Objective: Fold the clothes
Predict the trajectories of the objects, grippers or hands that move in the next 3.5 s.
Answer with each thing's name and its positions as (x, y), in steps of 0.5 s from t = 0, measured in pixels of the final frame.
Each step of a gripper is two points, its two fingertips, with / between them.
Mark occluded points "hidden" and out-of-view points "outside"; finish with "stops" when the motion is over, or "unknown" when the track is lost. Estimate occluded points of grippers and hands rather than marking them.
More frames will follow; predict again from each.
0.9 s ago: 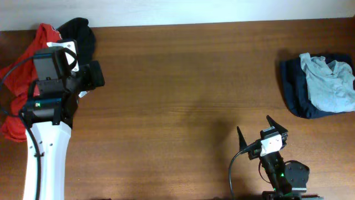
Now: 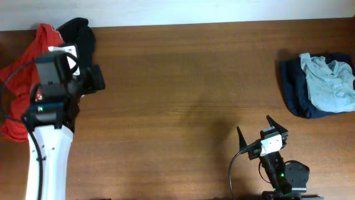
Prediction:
robot's left gripper: (63, 77)/(95, 70) (78, 113)/(108, 108) (83, 128)/(113, 124) stops

